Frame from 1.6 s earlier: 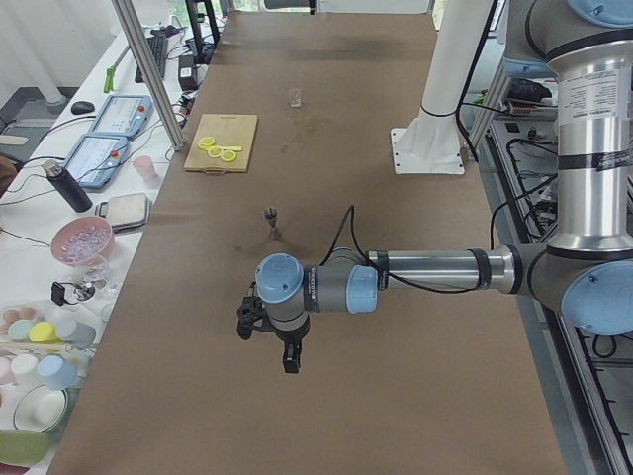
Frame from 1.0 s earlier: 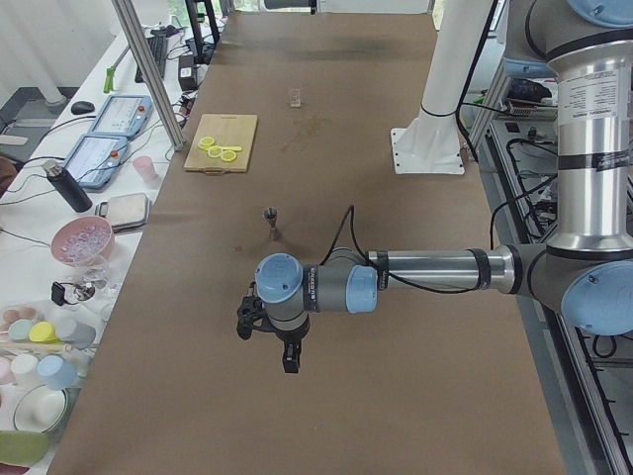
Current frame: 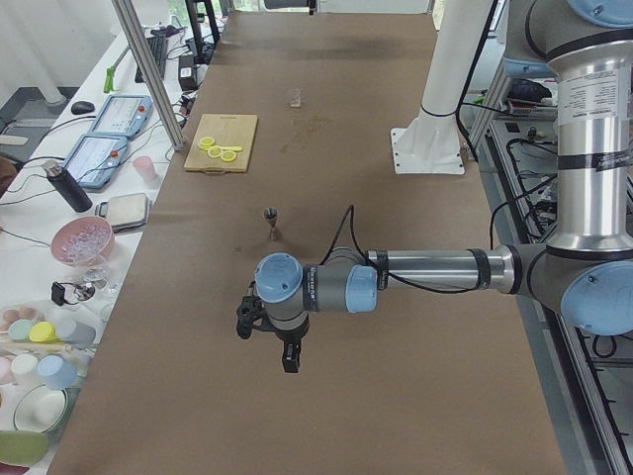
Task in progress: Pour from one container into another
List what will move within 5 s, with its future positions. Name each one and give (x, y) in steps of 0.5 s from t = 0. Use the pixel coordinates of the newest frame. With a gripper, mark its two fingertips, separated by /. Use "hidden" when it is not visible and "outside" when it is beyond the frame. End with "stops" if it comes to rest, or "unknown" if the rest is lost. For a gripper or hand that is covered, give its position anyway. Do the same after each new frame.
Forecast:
robot's left gripper: (295, 365)/(299, 328) (295, 365)/(299, 328) (294, 364)/(298, 328) (294, 364)/(298, 328) (291, 365)/(295, 328) (284, 364)/(289, 328) (272, 337)/(276, 302) (272, 294)/(273, 262) (273, 269)/(275, 239) (276, 230)/(273, 202) (280, 217)/(276, 190)
robot's right gripper: (312, 19)/(310, 10) (313, 22)/(309, 14) (313, 25)/(310, 17) (310, 23)/(307, 15) (307, 21)/(302, 13) (303, 23)/(294, 16) (302, 25)/(291, 18) (303, 25)/(288, 17) (304, 30)/(288, 23) (309, 43)/(292, 37) (307, 52)/(290, 47)

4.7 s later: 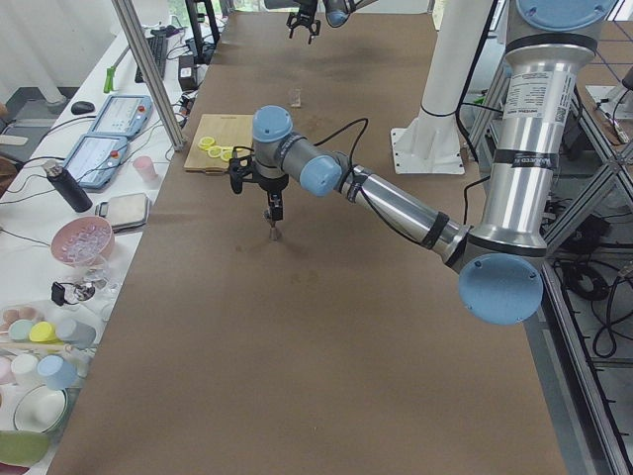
robot's left gripper: (276, 219)/(273, 192) (285, 216)/(282, 189) (299, 211)/(295, 185) (305, 210)/(301, 185) (306, 212)/(302, 188) (304, 215)/(300, 192) (297, 218)/(295, 196) (289, 222)/(287, 200) (283, 225)/(282, 203) (281, 227)/(280, 205) (285, 230)/(284, 209)
robot's right gripper: (309, 48)/(292, 42) (305, 53)/(287, 49) (304, 54)/(287, 51) (308, 54)/(289, 52) (306, 57)/(288, 56) (308, 68)/(289, 67) (309, 80)/(291, 79) (307, 85)/(288, 84) (310, 86)/(291, 87) stops

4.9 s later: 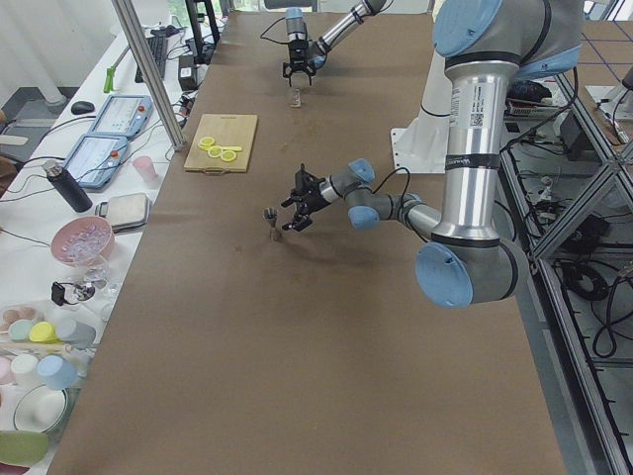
robot's left gripper: (284, 228)/(283, 208) (284, 230)/(284, 211) (281, 229)/(281, 209) (279, 232)/(279, 212) (277, 231)/(277, 212) (276, 232)/(276, 213) (275, 233)/(275, 218) (274, 231)/(274, 222) stops
robot's right gripper: (311, 89)/(292, 90) (309, 90)/(290, 91) (305, 93)/(286, 94) (304, 98)/(285, 98) (304, 101)/(285, 102) (304, 102)/(285, 103) (304, 104)/(285, 104) (303, 105)/(286, 106) stops

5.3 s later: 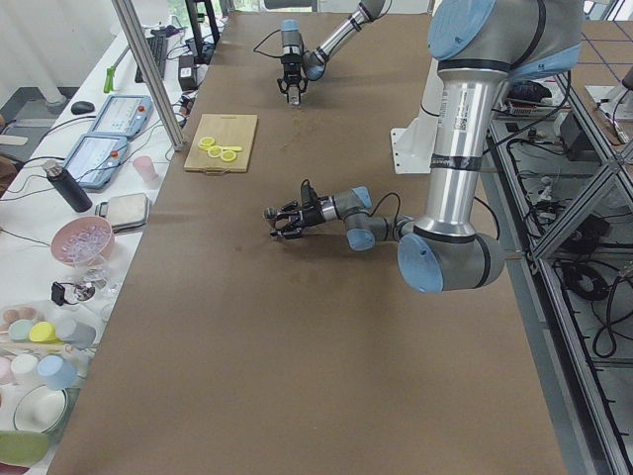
steel jigger: (272, 224) (270, 221) (269, 218) (269, 205) (271, 176) (273, 148) (285, 129) (298, 112) (313, 100) (320, 95) (315, 95)
small clear glass beaker: (294, 96) (288, 89) (282, 81) (279, 74) (282, 66) (284, 59) (286, 58) (286, 58) (287, 59) (288, 59) (292, 56)
robot's left gripper: (271, 234)/(271, 221) (268, 235)/(267, 223) (266, 228)/(265, 223) (262, 212)/(263, 208) (263, 170)/(265, 166) (268, 151)/(271, 148) (272, 136)/(275, 133) (291, 115)/(294, 112) (312, 102)/(316, 101) (318, 95)/(322, 94) (311, 94)/(315, 94)
robot's right gripper: (300, 105)/(290, 106) (295, 102)/(285, 102) (286, 94)/(276, 94) (283, 79)/(272, 78) (288, 65)/(277, 63) (291, 69)/(280, 67) stops

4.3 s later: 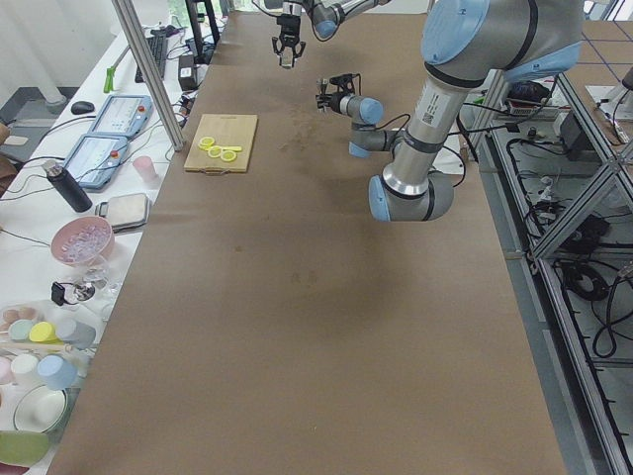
steel jigger: (322, 95) (317, 95) (312, 96) stops
small clear glass beaker: (287, 59) (291, 57) (294, 55) (298, 54) (298, 57) (298, 60) (299, 60) (299, 61) (299, 63) (302, 63) (306, 64)
robot's left gripper: (318, 98)/(322, 96) (314, 94)/(318, 93) (306, 96)/(310, 95) stops
robot's right gripper: (293, 71)/(282, 69) (294, 71)/(283, 69) (297, 67)/(286, 65) (302, 67)/(292, 65) (302, 71)/(291, 69) (303, 72)/(291, 71) (305, 71)/(293, 71) (304, 72)/(293, 72) (302, 73)/(290, 72) (308, 74)/(297, 74) (312, 73)/(301, 74)

